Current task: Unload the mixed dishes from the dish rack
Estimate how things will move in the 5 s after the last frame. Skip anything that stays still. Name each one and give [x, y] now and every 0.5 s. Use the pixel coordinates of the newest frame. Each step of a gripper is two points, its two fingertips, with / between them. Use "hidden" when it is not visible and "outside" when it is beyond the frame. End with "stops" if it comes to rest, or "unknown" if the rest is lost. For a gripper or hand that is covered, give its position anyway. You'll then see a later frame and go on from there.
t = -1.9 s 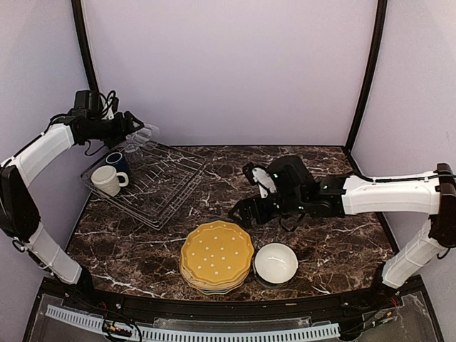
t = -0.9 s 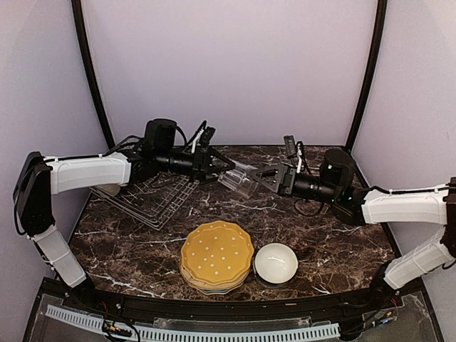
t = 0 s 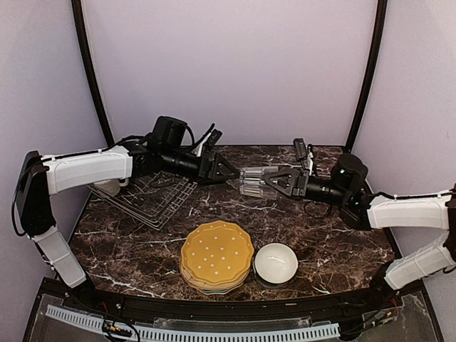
clear glass tumbler: [258, 182] [302, 211] [315, 263] [314, 265] stops
robot's left gripper: [225, 180]/[238, 175] [200, 152]/[214, 148] [196, 152]/[209, 145] [196, 154]/[210, 147] [189, 152]/[204, 145] [156, 146]/[176, 143] [138, 149]/[160, 147] [129, 145]/[151, 146] [121, 146]/[143, 145] [125, 147]/[145, 147] [130, 147]/[146, 147]
robot's right gripper: [264, 177]/[264, 178] [298, 207]/[300, 208] [312, 259]/[314, 258] [303, 266]/[308, 265] [301, 257]/[313, 254] [291, 213]/[309, 208] [256, 211]/[275, 205] [269, 213]/[288, 207] [279, 211]/[298, 205] [278, 214]/[297, 208] [275, 213]/[294, 208]

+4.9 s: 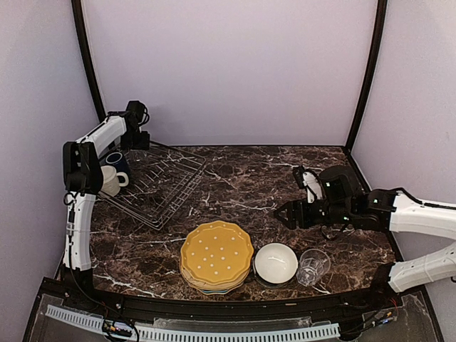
clear glass tumbler: [134, 157] [145, 135] [169, 151] [195, 160] [218, 169] [231, 173] [239, 174] [284, 193] [317, 241] [323, 255] [321, 258]
robot's left gripper: [129, 148]/[145, 148] [134, 129]/[150, 124] [163, 150]/[170, 137] [197, 150]/[200, 138] [212, 162]/[216, 151] [222, 170]/[226, 160] [225, 172]/[230, 162] [214, 167]/[223, 157] stops
robot's right gripper: [275, 213]/[294, 208] [274, 211]/[294, 207] [256, 207]/[280, 204] [226, 181]/[248, 181] [223, 162]/[234, 168] [225, 162]/[227, 164] [237, 168]/[238, 169] [275, 192]/[277, 192] [308, 243]/[310, 241] [313, 256]/[315, 255] [311, 261]/[314, 260]

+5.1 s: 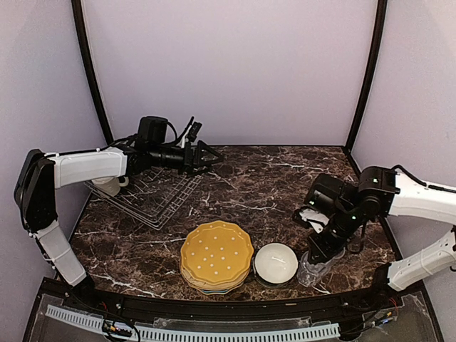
dark blue mug: hidden hidden hidden hidden [118, 165] [118, 165] [118, 165] [118, 165] [118, 161] [119, 147] [134, 137]
robot's left gripper: [212, 168]/[222, 159] [212, 168]/[222, 159] [207, 165]/[220, 159] [166, 137]/[183, 130] [122, 127]/[148, 125] [105, 145]/[129, 142] [101, 161]/[124, 157] [103, 163]/[125, 159] [106, 164]/[126, 161] [108, 162]/[128, 158] [111, 131]/[128, 121]
robot's right gripper: [309, 262]/[313, 260] [304, 264]/[312, 259] [305, 256]/[316, 250] [288, 219]/[306, 210] [261, 202]/[281, 193] [258, 206]/[284, 195] [254, 208]/[280, 196] [252, 209]/[278, 196] [249, 209]/[275, 197] [248, 209]/[274, 198] [249, 201]/[277, 194]

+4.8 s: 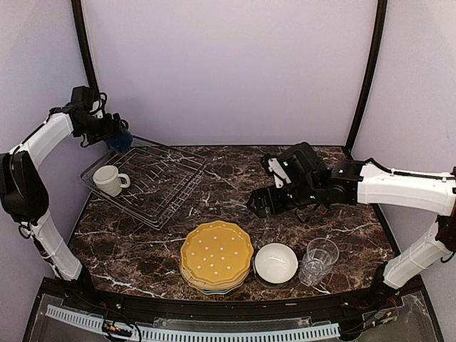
dark blue mug: [119, 138] [167, 135] [214, 152] [231, 164] [241, 167] [277, 187] [300, 207] [307, 223] [305, 227] stops
robot's left gripper: [105, 137]/[125, 129] [153, 138]/[159, 123] [216, 157]/[216, 141] [229, 169]/[229, 154] [230, 170]/[231, 156] [207, 150]/[217, 144] [205, 153]/[217, 148] [205, 153]/[217, 148] [205, 154]/[218, 149] [178, 138]/[193, 131] [144, 148]/[167, 136]
robot's right gripper: [248, 205]/[276, 197] [235, 189]/[261, 184] [224, 161]/[243, 159] [226, 165]/[230, 166] [231, 168]/[232, 168] [268, 183]/[271, 184] [299, 213]/[302, 213] [295, 228]/[298, 228] [288, 229]/[296, 228] [285, 215]/[303, 214] [285, 209]/[306, 208]

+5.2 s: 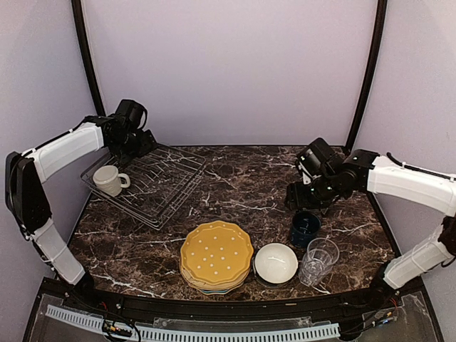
cream ribbed mug: [110, 181] [110, 181] [110, 181] [110, 179] [118, 171] [141, 154] [164, 137] [190, 139] [217, 151] [227, 150] [238, 162]
robot's left gripper: [131, 162]/[153, 148] [120, 182]/[137, 169] [118, 184]/[128, 176] [119, 182]/[123, 178] [123, 179]/[126, 176] [130, 156]/[134, 153] [150, 133]/[153, 129] [180, 138]/[182, 133] [201, 155]/[202, 151] [212, 160]/[213, 156] [208, 180]/[215, 164]
robot's right gripper: [286, 203]/[307, 202] [289, 189]/[309, 188] [291, 190]/[312, 188] [290, 191]/[311, 189] [290, 186]/[311, 185] [285, 188]/[307, 188] [273, 186]/[295, 187] [224, 156]/[241, 168] [226, 139]/[231, 156] [231, 144]/[231, 149] [238, 153]/[238, 154]

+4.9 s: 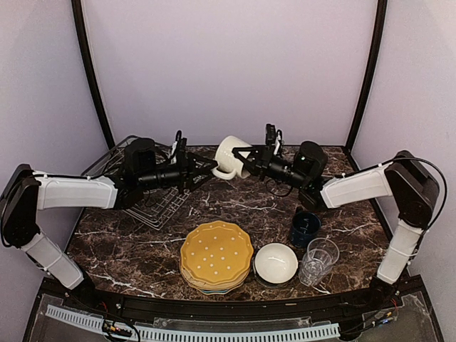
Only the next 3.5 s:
cream ribbed mug: [233, 157] [251, 174] [266, 200] [270, 216] [268, 221] stops
robot's left gripper: [212, 174]/[216, 163] [181, 168]/[196, 156] [157, 131]/[177, 128] [146, 137]/[165, 135] [136, 136]/[154, 134] [128, 132]/[147, 129] [96, 117]/[114, 114] [49, 106]/[66, 99]
robot's right gripper: [234, 150]/[234, 152] [244, 169]/[245, 170] [255, 200]/[258, 199] [260, 222]/[262, 220] [256, 225]/[263, 221] [260, 194]/[279, 185] [303, 150]/[325, 141] [344, 127]/[358, 118]

